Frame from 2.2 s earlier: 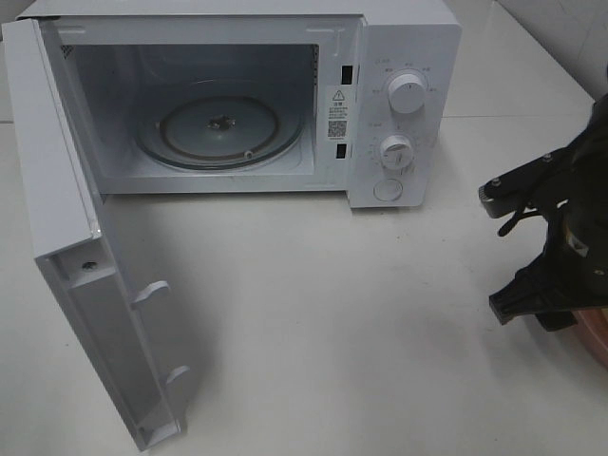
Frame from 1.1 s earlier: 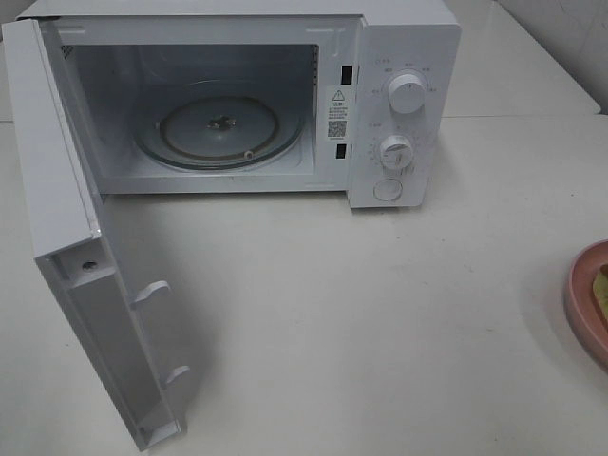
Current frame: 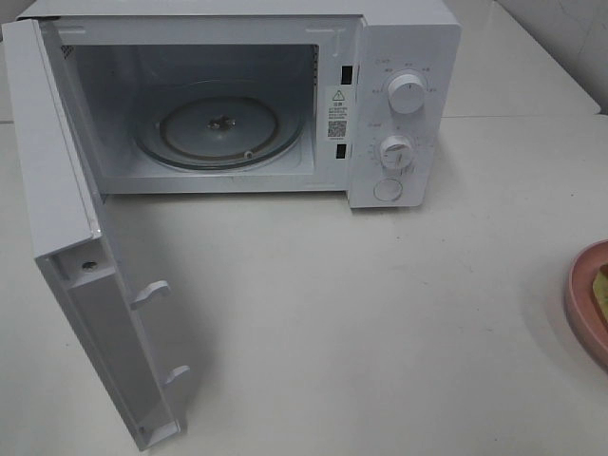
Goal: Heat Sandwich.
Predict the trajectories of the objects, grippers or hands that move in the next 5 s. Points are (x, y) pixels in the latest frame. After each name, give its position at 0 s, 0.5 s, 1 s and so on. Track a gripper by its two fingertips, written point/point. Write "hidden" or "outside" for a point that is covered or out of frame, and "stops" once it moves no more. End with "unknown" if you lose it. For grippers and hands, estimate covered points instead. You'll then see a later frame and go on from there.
white microwave door: (82, 223) (82, 223) (82, 223) (82, 223) (82, 223) (82, 223) (82, 223) (139, 185) (199, 140) (202, 129) (202, 122)
left gripper: outside outside outside outside outside outside (17, 153)/(22, 207) (74, 142)/(77, 194) (164, 126)/(175, 176) (235, 114)/(259, 158) (290, 107)/(319, 145)

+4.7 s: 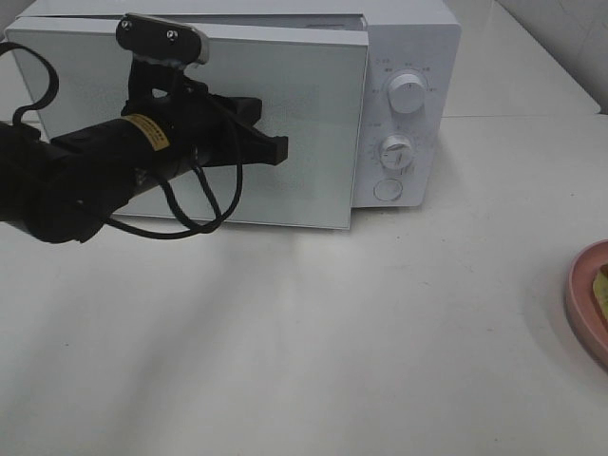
left gripper: (260, 108)/(287, 149) (310, 106)/(340, 142) (314, 108)/(346, 142) (319, 110)/(352, 143) (316, 119)/(348, 149) (281, 152)/(304, 175) (249, 197)/(263, 229) (144, 237)/(152, 274) outside outside outside

